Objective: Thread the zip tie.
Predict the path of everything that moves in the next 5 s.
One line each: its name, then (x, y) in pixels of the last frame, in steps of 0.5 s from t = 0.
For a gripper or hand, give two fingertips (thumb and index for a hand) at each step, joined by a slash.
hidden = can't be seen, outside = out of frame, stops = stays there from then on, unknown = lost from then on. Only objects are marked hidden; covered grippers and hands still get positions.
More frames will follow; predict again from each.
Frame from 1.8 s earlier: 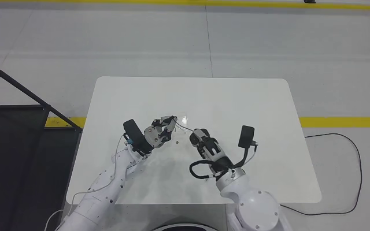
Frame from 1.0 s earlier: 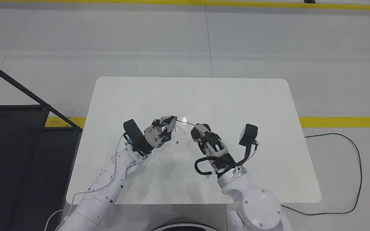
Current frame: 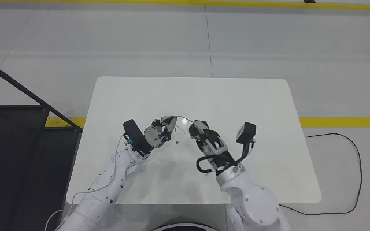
black zip tie: (186, 118) (184, 120) (184, 123) (185, 126) (185, 126) (184, 125) (183, 120) (183, 109) (181, 106) (182, 111) (183, 118)
robot's right gripper: (195, 121)/(195, 121) (192, 124)/(192, 125) (192, 127)/(192, 127) (193, 129)/(193, 129) (190, 127)/(190, 127) (191, 121)/(191, 121) (190, 116)/(190, 117) (192, 108)/(192, 109) (192, 110)/(191, 110) (190, 118)/(190, 118) (191, 122)/(191, 123)

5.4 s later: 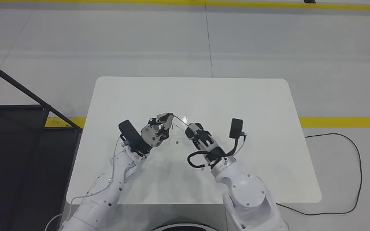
robot's left gripper: (172, 113)/(172, 113) (173, 114)/(173, 114) (174, 115)/(174, 115) (173, 115)/(174, 115) (176, 117)/(176, 117) (174, 116)/(175, 116) (176, 116)/(176, 117) (177, 117)/(177, 118) (182, 119)/(182, 119) (179, 116)/(179, 116) (176, 113)/(176, 113)
robot's right gripper: (190, 124)/(190, 124) (190, 125)/(190, 125) (189, 124)/(189, 125) (190, 125)/(190, 125) (191, 123)/(191, 123) (194, 121)/(194, 122) (195, 119)/(195, 119) (197, 116)/(196, 117) (200, 116)/(199, 116) (194, 116)/(194, 116) (189, 123)/(189, 123)

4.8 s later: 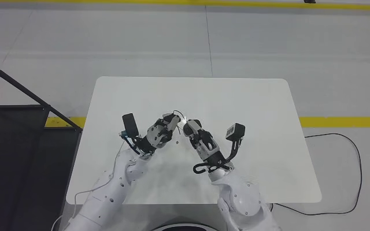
black zip tie: (182, 115) (183, 122) (182, 123) (182, 121) (182, 122) (180, 123) (180, 123) (177, 124) (174, 121) (176, 122) (180, 124)
robot's left gripper: (178, 115)/(178, 115) (177, 113)/(177, 113) (177, 113)/(177, 114) (178, 115)/(178, 115) (177, 115)/(178, 115) (177, 114)/(177, 115) (179, 115)/(179, 116) (178, 117)/(178, 117) (171, 110)/(171, 110) (173, 112)/(173, 112) (181, 114)/(181, 114)
robot's right gripper: (189, 120)/(189, 120) (189, 125)/(189, 125) (188, 126)/(188, 126) (191, 125)/(191, 125) (196, 121)/(195, 124) (204, 119)/(197, 135) (208, 121)/(201, 136) (210, 119)/(202, 137) (212, 134)/(200, 140) (213, 140)/(200, 140) (193, 140)/(193, 132)

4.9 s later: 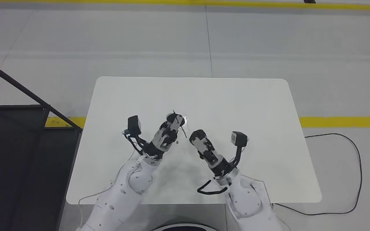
black zip tie: (180, 124) (180, 124) (180, 125) (180, 125) (181, 126) (183, 125) (183, 127) (186, 143) (186, 148) (184, 146) (182, 144)
black zip tie: hidden hidden hidden hidden hidden hidden (173, 107) (176, 136) (176, 132) (175, 130) (172, 128)
robot's left gripper: (180, 114)/(180, 114) (182, 115)/(182, 115) (182, 116)/(182, 116) (181, 116)/(181, 117) (181, 117)/(181, 117) (176, 113)/(182, 131) (167, 113)/(164, 131) (176, 125)/(153, 116) (182, 132)/(156, 119) (183, 148)/(152, 125) (180, 143)/(164, 132)
robot's right gripper: (195, 140)/(195, 133) (185, 135)/(187, 131) (183, 135)/(184, 133) (183, 134)/(183, 134) (185, 135)/(185, 135) (188, 135)/(188, 135) (191, 142)/(191, 142) (198, 155)/(198, 155) (195, 157)/(194, 157) (198, 153)/(198, 153) (193, 149)/(193, 149)

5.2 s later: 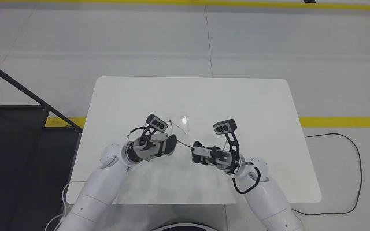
black zip tie: (182, 143) (185, 144) (189, 144) (193, 144) (202, 146) (205, 147) (204, 147) (186, 150) (173, 136) (183, 127) (186, 122)
black zip tie: (172, 127) (177, 132) (181, 136) (186, 141) (183, 149) (181, 152) (180, 151) (171, 143) (168, 129) (176, 128) hidden
robot's left gripper: (179, 143)/(164, 133) (172, 139)/(170, 137) (169, 137)/(169, 137) (173, 144)/(173, 144) (172, 152)/(172, 152) (171, 156)/(171, 156) (172, 156)/(172, 156) (161, 136)/(130, 126) (150, 128)/(122, 124) (143, 121)/(117, 116) (135, 121)/(107, 117)
robot's right gripper: (192, 149)/(192, 149) (193, 148)/(192, 148) (203, 147)/(202, 147) (210, 147)/(210, 147) (215, 147)/(215, 147) (218, 147)/(218, 147) (218, 147)/(218, 147) (197, 157)/(197, 157) (178, 143)/(178, 143) (175, 139)/(175, 139) (181, 133)/(181, 133)

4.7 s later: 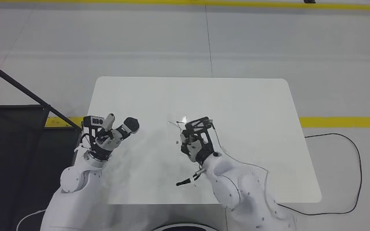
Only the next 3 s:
black zip tie: (187, 124) (186, 121) (184, 119) (183, 117) stops
robot's left gripper: (137, 120)/(109, 116) (135, 121)/(108, 116) (138, 121)/(111, 116) (138, 121)/(111, 116) (142, 125)/(115, 122) stops
robot's right gripper: (181, 134)/(181, 134) (178, 135)/(178, 135) (170, 133)/(170, 133) (162, 136)/(178, 131) (161, 140)/(196, 131) (198, 144)/(232, 132) (203, 142)/(237, 131)

